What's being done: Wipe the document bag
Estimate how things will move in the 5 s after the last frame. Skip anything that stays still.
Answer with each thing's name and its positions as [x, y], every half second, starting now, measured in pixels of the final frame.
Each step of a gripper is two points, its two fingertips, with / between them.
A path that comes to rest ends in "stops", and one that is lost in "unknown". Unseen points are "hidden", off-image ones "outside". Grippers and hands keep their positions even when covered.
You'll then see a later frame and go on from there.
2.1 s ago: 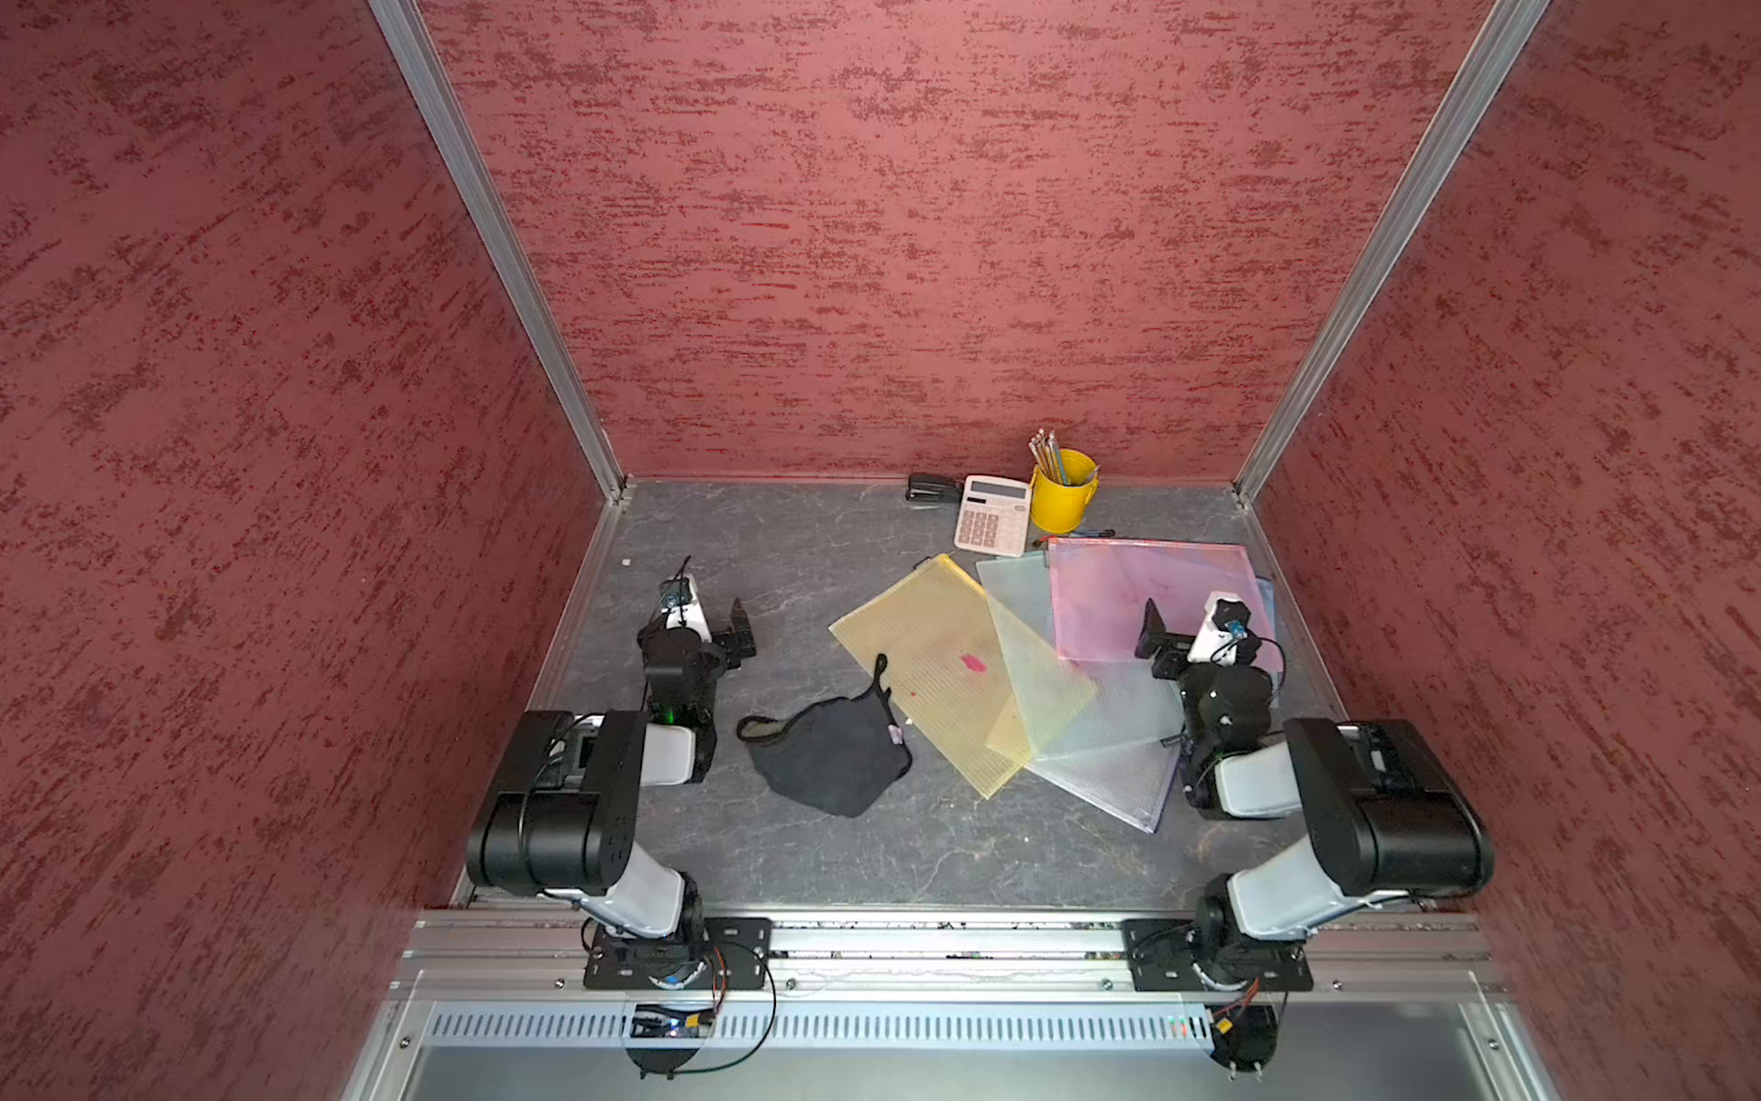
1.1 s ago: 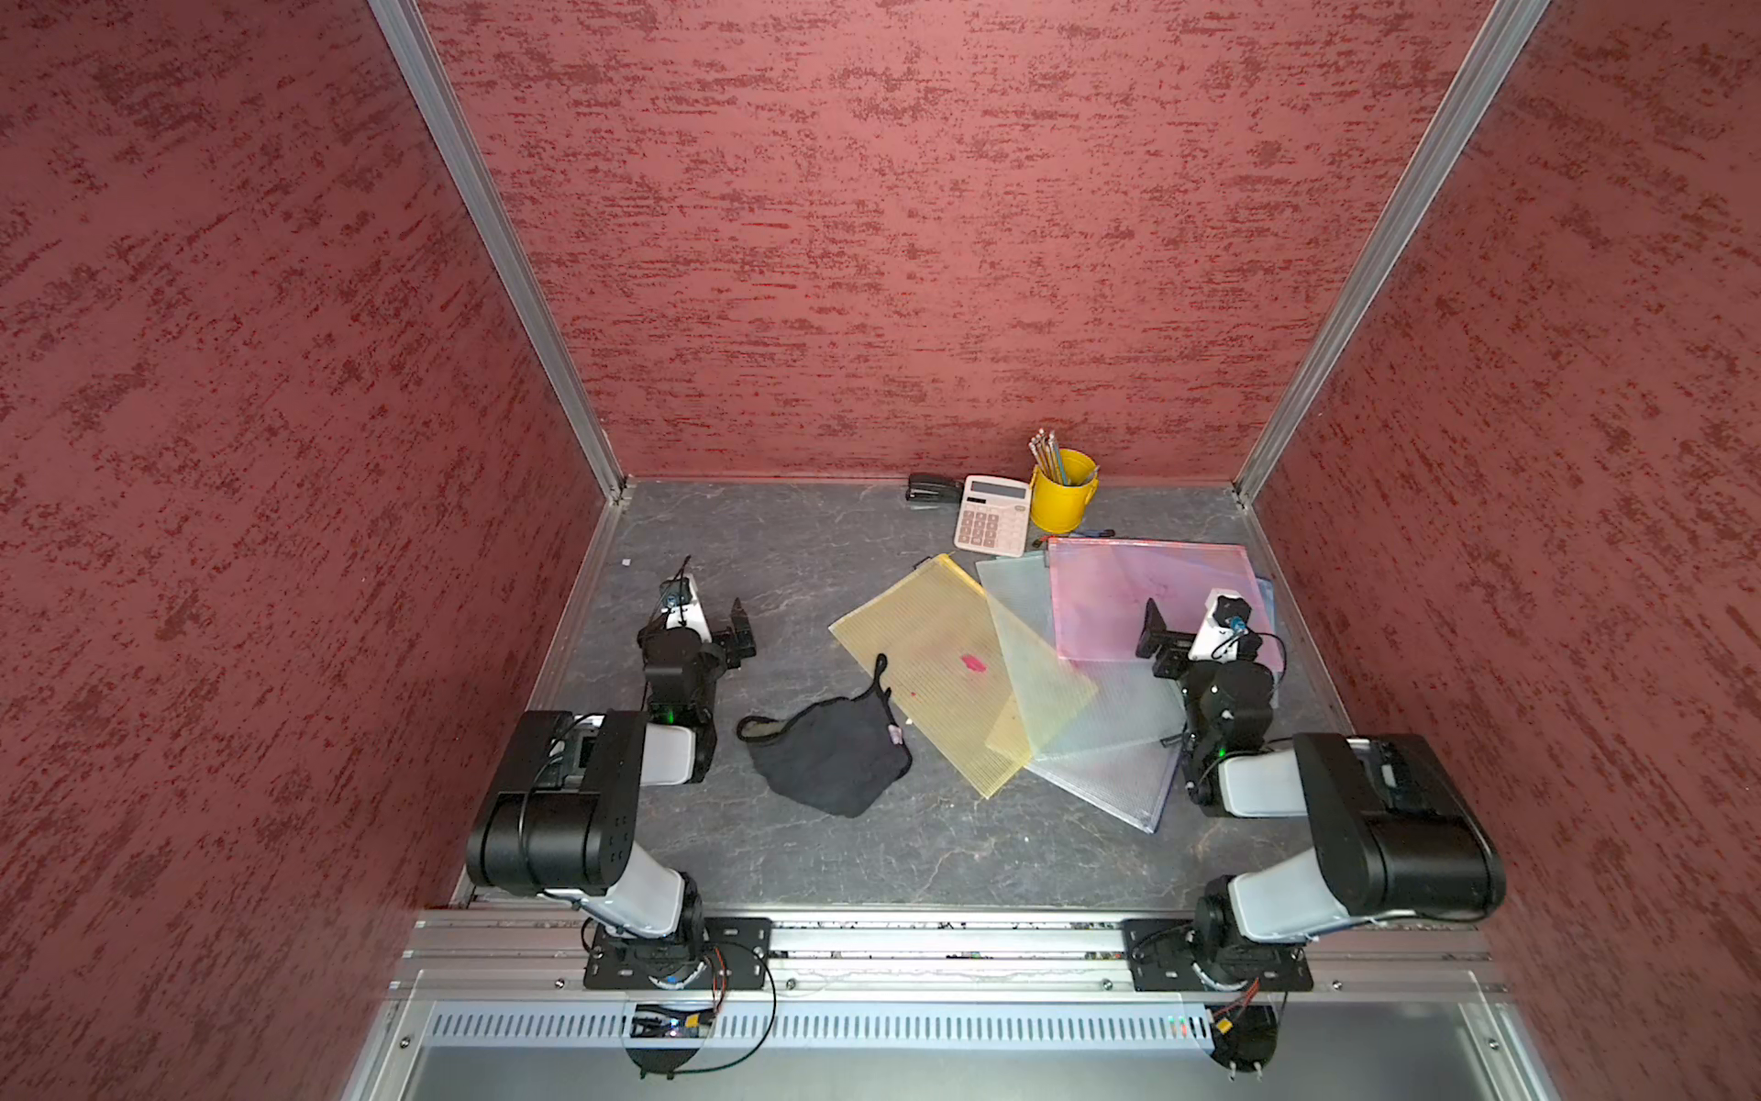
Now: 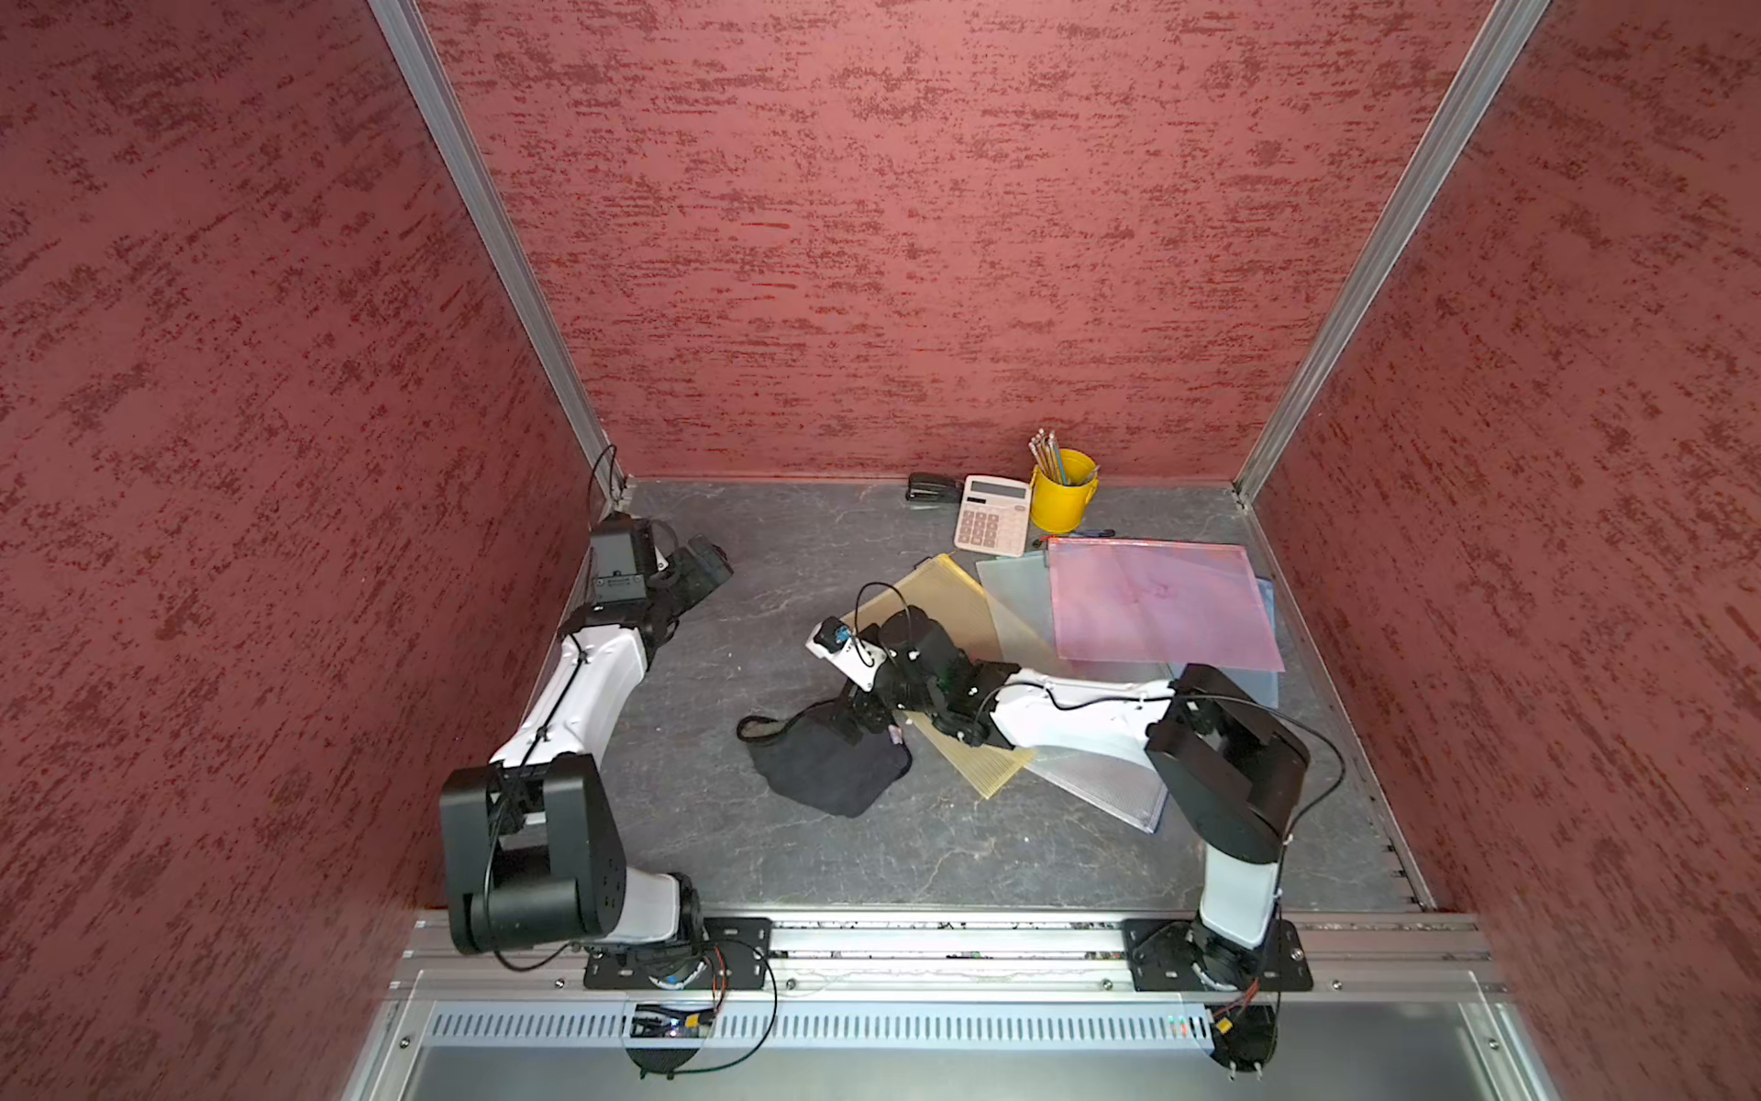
dark grey cloth: [831, 749] [825, 755] [818, 761] [836, 744] [889, 693] [941, 641] [950, 641] [947, 655] [942, 653] [896, 649] [896, 691]
yellow document bag: [963, 674] [963, 674] [963, 674] [963, 674] [963, 674] [963, 674] [967, 673] [973, 672] [976, 674] [951, 699] [930, 711]
robot's left gripper: [672, 593]/[721, 554] [687, 610]/[734, 570] [699, 618]/[747, 578] [722, 610]/[777, 577] [806, 625]/[864, 598] [840, 679]/[889, 643] [836, 663]/[875, 628] [857, 626]/[878, 604] [875, 627]/[876, 626] [835, 648]/[836, 648] [826, 658]/[827, 658]
robot's right gripper: [813, 702]/[845, 646] [825, 768]/[851, 708] [810, 776]/[843, 732] [841, 760]/[842, 760] [981, 563]/[981, 563] [987, 591]/[988, 591] [974, 649]/[974, 648] [965, 659]/[966, 659] [961, 657]/[962, 657] [884, 582]/[885, 581] [899, 688]/[899, 688]

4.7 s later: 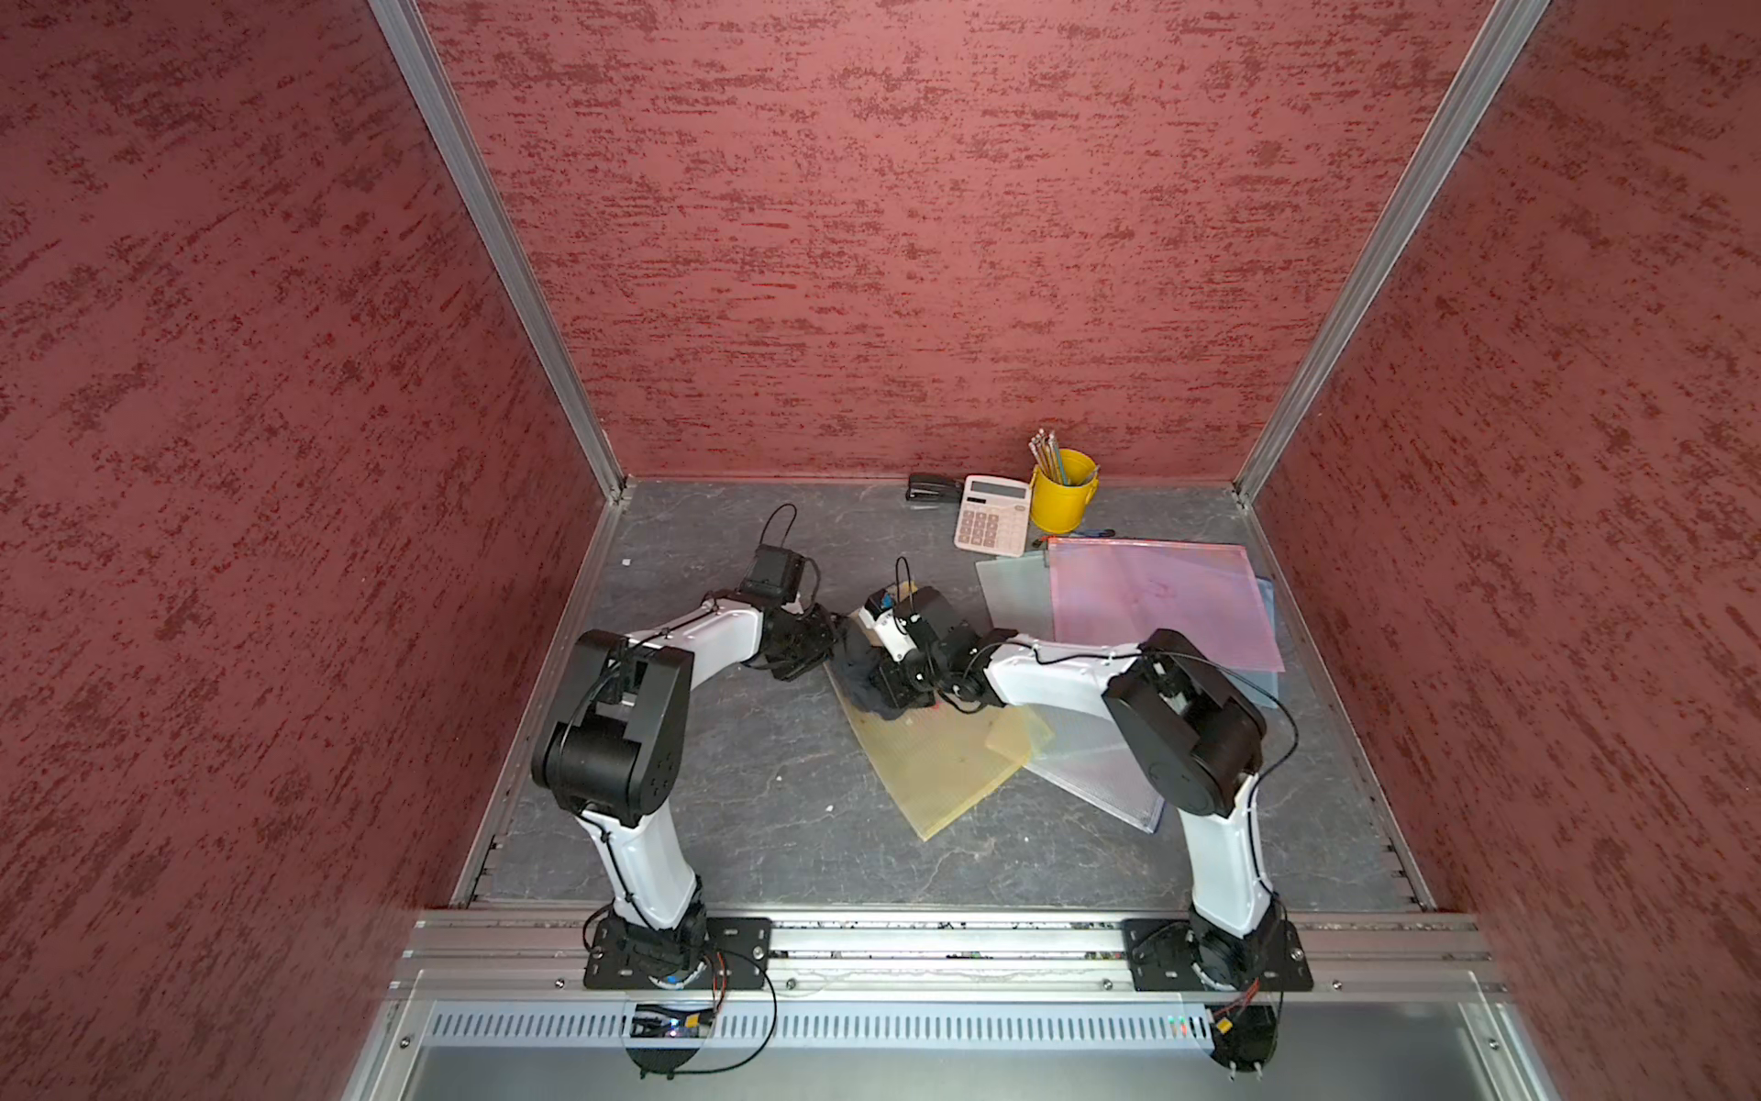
dark grey cloth: [870, 674] [919, 705] [918, 697] [916, 689] [906, 679] [895, 670] [931, 728] [872, 707] [858, 705] [856, 708] [838, 710]
robot's right gripper: [876, 669]/[876, 669] [944, 719]/[944, 718] [884, 597]/[884, 596] [937, 698]/[938, 698] [921, 630]/[921, 630] [902, 682]/[903, 682] [974, 747]/[975, 746] [840, 685]/[841, 684] [933, 775]/[934, 774] [829, 700]/[830, 699] [885, 776]/[886, 776]

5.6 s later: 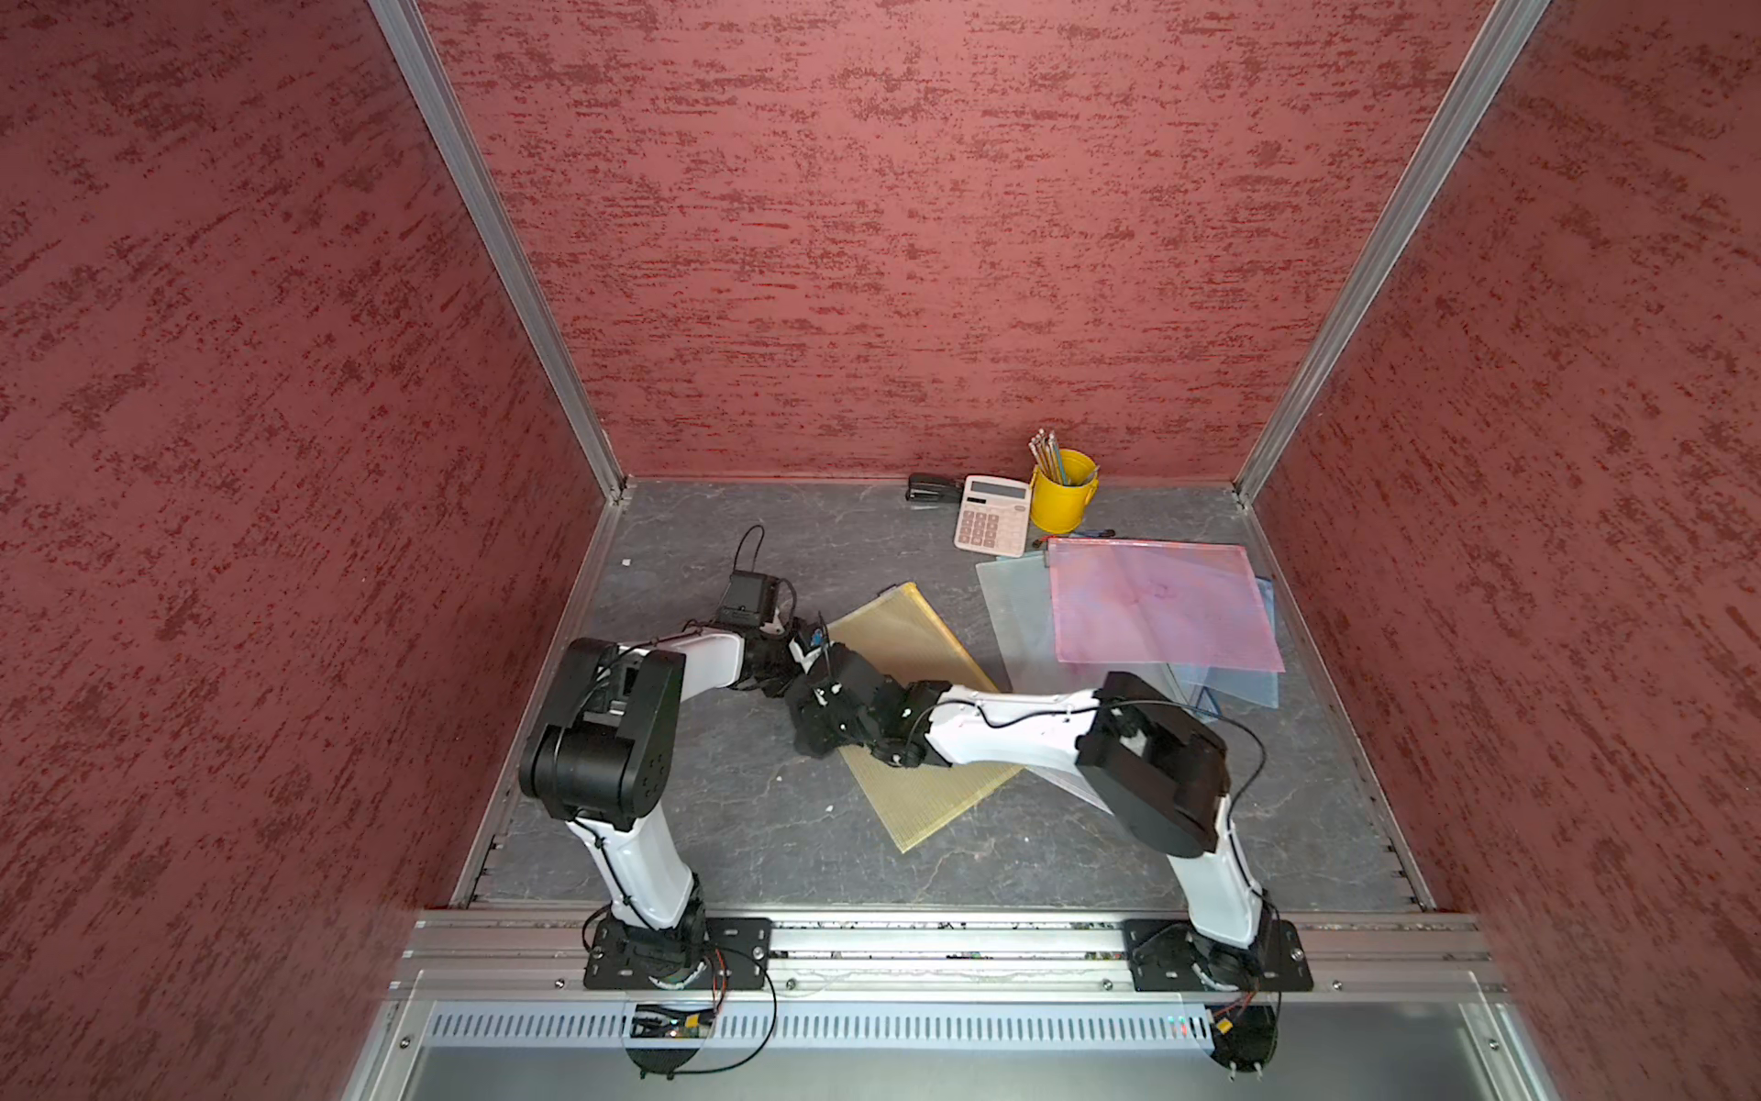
dark grey cloth: [817, 713] [856, 702] [895, 690] [911, 690] [921, 693] [967, 720] [942, 695] [943, 658] [988, 647] [1020, 638] [1042, 632]
yellow document bag: [916, 713] [911, 702] [906, 690] [900, 688] [894, 688] [890, 690] [890, 693] [824, 674] [784, 675] [793, 699] [801, 718]
robot's left gripper: [821, 663]/[822, 662] [822, 663]/[822, 663] [809, 655]/[809, 655] [801, 661]/[802, 661] [791, 669]/[792, 669] [787, 670]/[788, 670] [784, 670]/[785, 670] [759, 618]/[760, 618] [706, 495]/[707, 495] [864, 620]/[875, 628] [783, 579]/[844, 587]
robot's right gripper: [808, 701]/[808, 701] [847, 743]/[847, 743] [913, 720]/[913, 720] [903, 681]/[904, 681] [952, 687]/[953, 687] [962, 698]/[963, 698] [923, 629]/[923, 629] [974, 675]/[974, 675] [995, 638]/[996, 638] [1069, 610]/[1070, 610] [1061, 611]/[1062, 611]

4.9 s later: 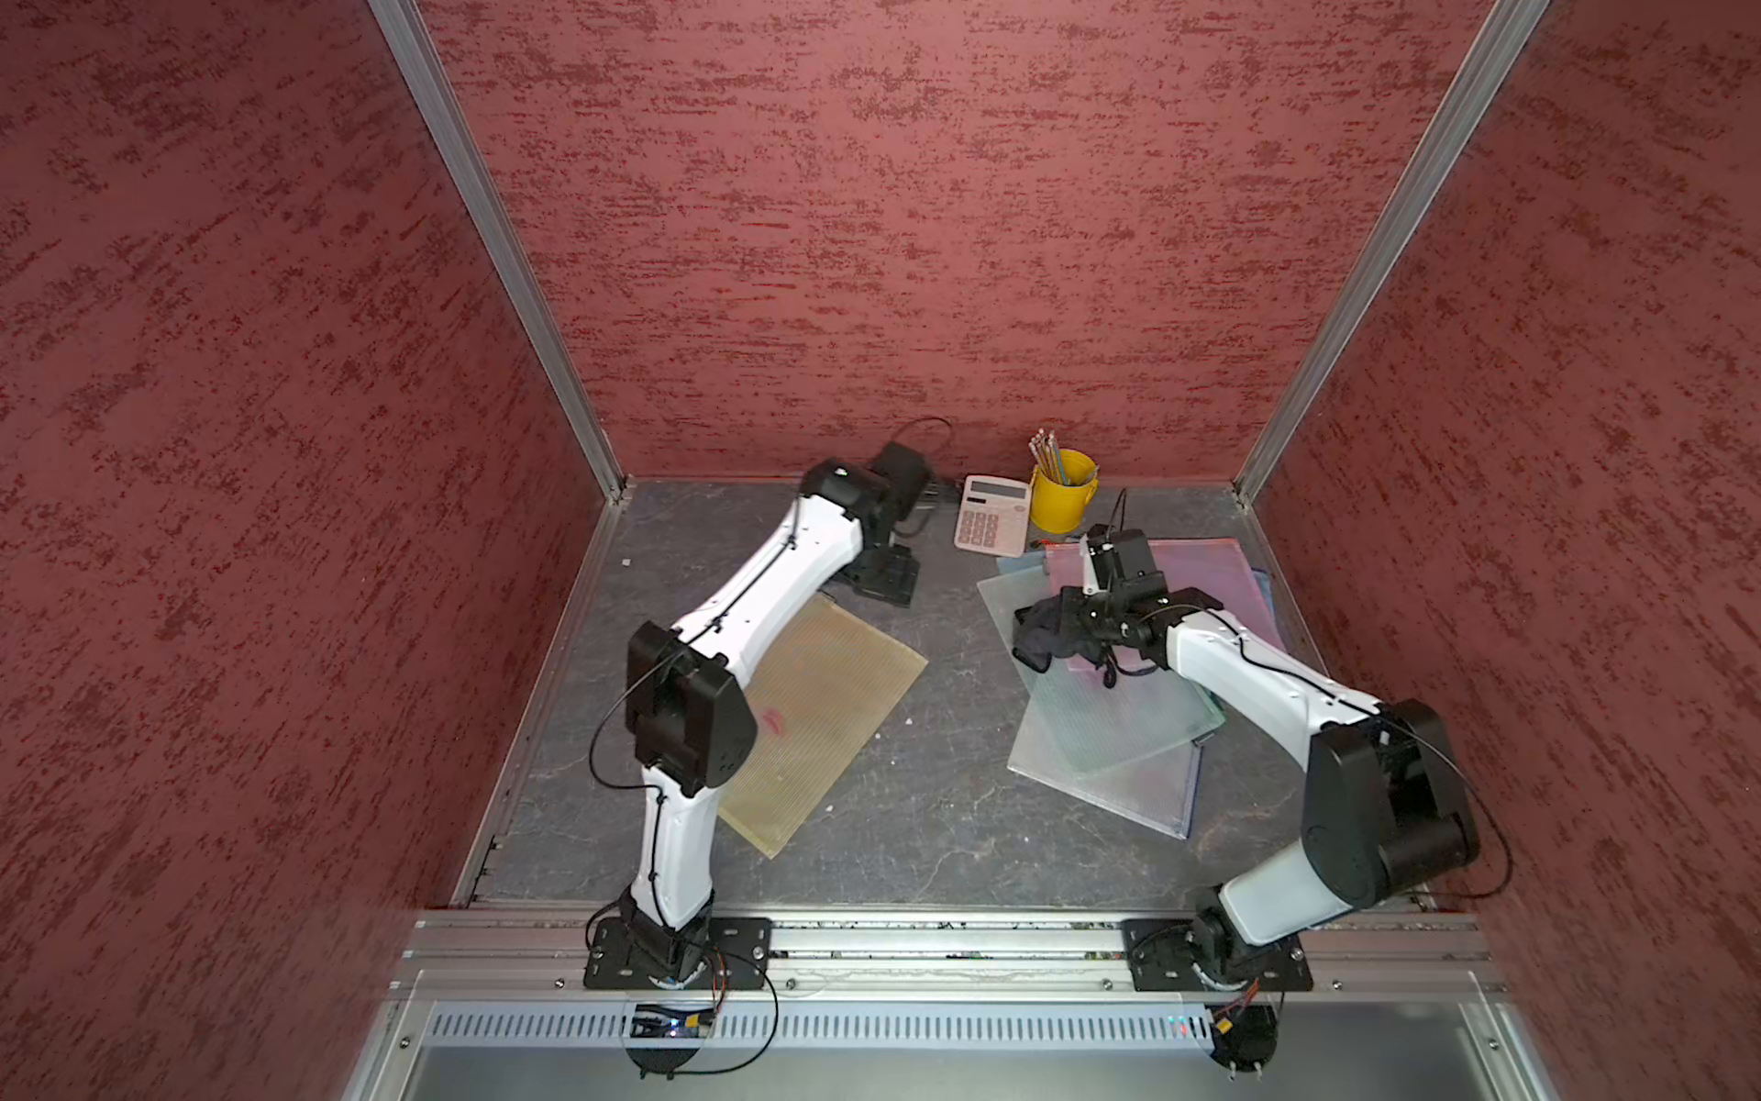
dark grey cloth: [1046, 630] [1016, 640] [998, 641] [994, 635] [898, 666] [881, 704] [907, 718] [906, 702] [905, 684] [916, 692] [900, 669]
yellow document bag: [801, 718] [801, 718] [806, 720] [828, 712] [876, 707] [900, 700] [907, 695] [910, 698] stops
robot's left gripper: [834, 581]/[894, 598] [747, 607]/[802, 606] [755, 641]/[796, 639] [780, 644]/[781, 644] [816, 659]/[817, 658] [826, 653]/[827, 652] stops
robot's right gripper: [1069, 609]/[1070, 609] [1010, 624]/[1010, 624] [998, 623]/[999, 623] [996, 624]/[997, 623] [900, 602]/[901, 602] [888, 727]/[889, 727] [928, 719]/[929, 719] [876, 677]/[877, 676] [959, 740]/[959, 740] [876, 667]/[876, 667] [974, 739]/[974, 738]

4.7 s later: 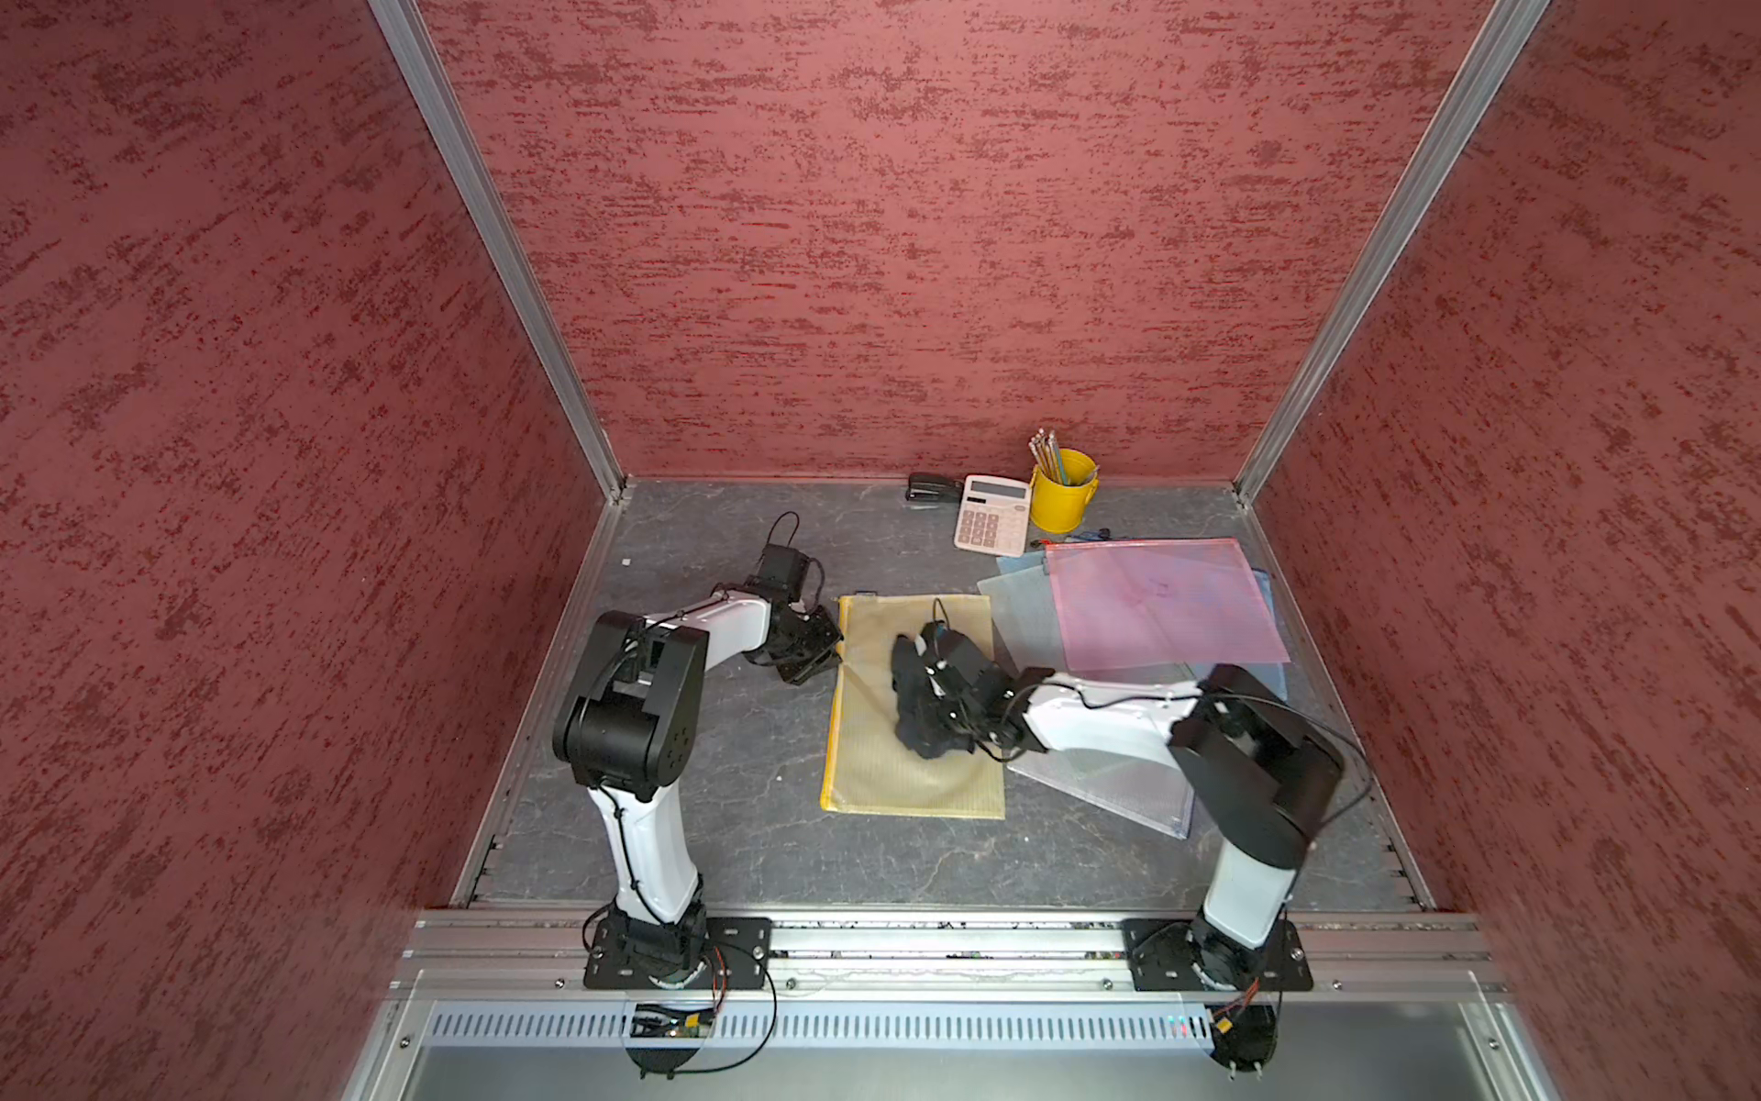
dark grey cloth: [922, 699] [889, 654] [902, 661] [931, 689] [930, 660] [853, 691] [868, 731] [913, 699] [939, 707] [972, 654] [1061, 567]
yellow document bag: [916, 705] [918, 705] [915, 709] [908, 715] [906, 716] [890, 713] [900, 700] [883, 683] [827, 649] [777, 619] [768, 617]
robot's left gripper: [837, 661]/[838, 660] [834, 663]/[835, 662] [841, 663]/[842, 663] [837, 664]/[838, 664] [839, 662]/[839, 662] [817, 665]/[818, 664] [818, 664]/[819, 664] [823, 664]/[824, 663] [772, 603]/[772, 603] [707, 564]/[716, 562] [769, 531]/[816, 522]
robot's right gripper: [925, 712]/[925, 712] [919, 662]/[920, 662] [914, 672]/[914, 672] [939, 688]/[940, 688] [920, 651]/[921, 651] [855, 669]/[856, 669] [912, 792]/[912, 791] [855, 615]/[856, 615] [979, 721]/[979, 720] [984, 629]/[984, 629] [1079, 542]/[1080, 542]

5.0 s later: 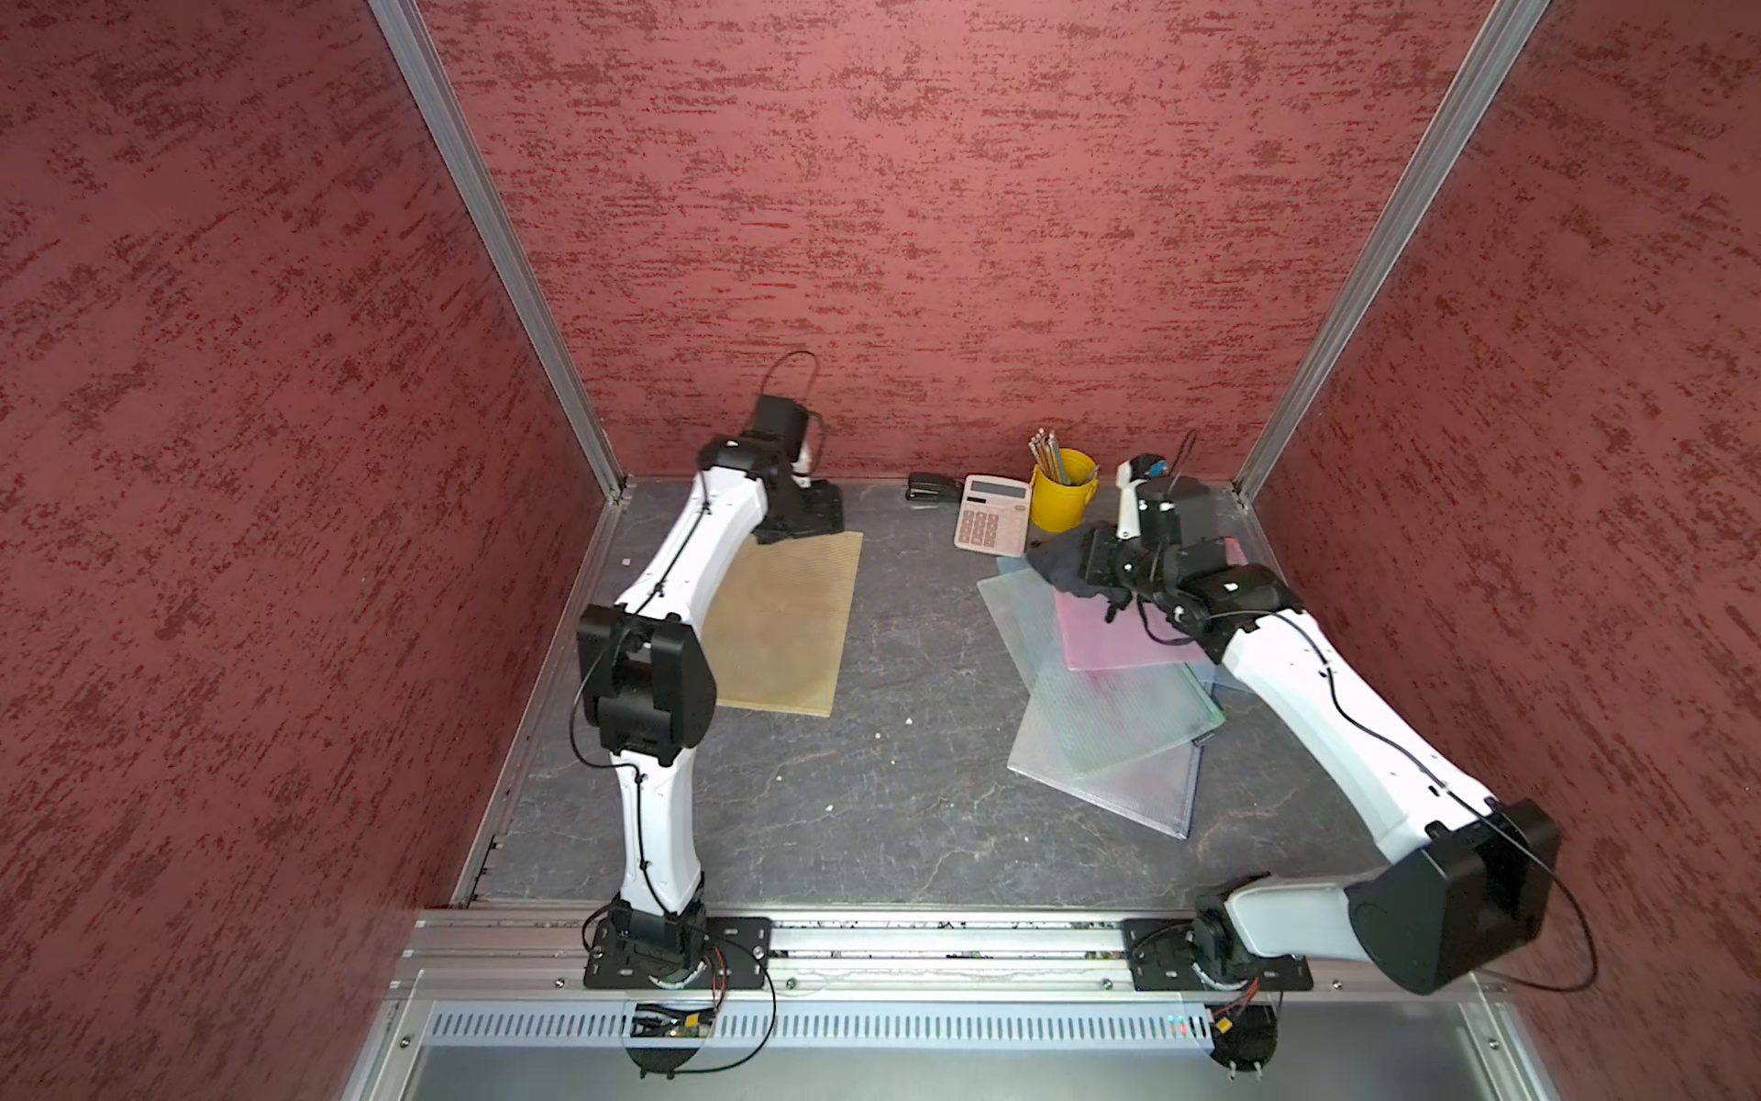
dark grey cloth: [1068, 562] [1194, 595] [1155, 618] [1132, 596] [1136, 575] [1136, 615] [1134, 639] [1121, 599] [1108, 560] [1064, 556] [897, 694]
pink document bag: [1161, 603] [1161, 603] [1158, 610] [1154, 620] [1150, 628] [1152, 628] [1143, 630] [1091, 643] [1040, 656] [991, 675] [952, 718]
robot's left gripper: [789, 533]/[837, 526] [961, 606]/[1009, 602] [1008, 625]/[1054, 613] [1009, 635]/[1054, 623] [1002, 624]/[1050, 616] [1029, 642]/[1076, 633] [1055, 642]/[1096, 628] [1085, 630]/[1088, 629] [1071, 586]/[1072, 586] [918, 687]/[919, 687] [855, 718]/[856, 718]
robot's right gripper: [1093, 538]/[1094, 538] [1209, 572]/[1210, 573] [1159, 632]/[1160, 632] [1094, 691]/[1094, 691] [1175, 563]/[1176, 563] [1148, 632]/[1148, 632] [1133, 642]/[1133, 642] [1134, 638]/[1134, 639] [1232, 458]/[1232, 458] [1049, 529]/[1050, 528] [886, 680]/[887, 679]

